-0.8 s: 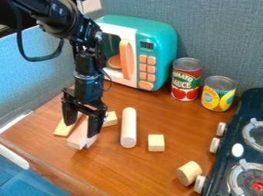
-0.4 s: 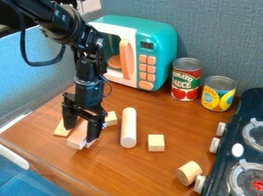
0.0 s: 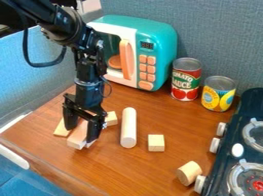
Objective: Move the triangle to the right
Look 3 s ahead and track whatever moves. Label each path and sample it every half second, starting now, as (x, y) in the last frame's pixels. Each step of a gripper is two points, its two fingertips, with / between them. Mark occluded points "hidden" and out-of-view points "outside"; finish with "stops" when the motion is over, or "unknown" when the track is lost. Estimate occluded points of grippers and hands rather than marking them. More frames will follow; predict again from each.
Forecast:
pale rectangular wooden block: (81, 134) (79, 134) (74, 130) (92, 131) (105, 140) (104, 145) (102, 150)
black robot gripper: (70, 128)/(91, 141) (72, 128)/(86, 136) (67, 123)/(81, 132) (85, 124)/(98, 134) (98, 133)/(108, 143) (96, 136)/(109, 147) (95, 139)/(109, 152)

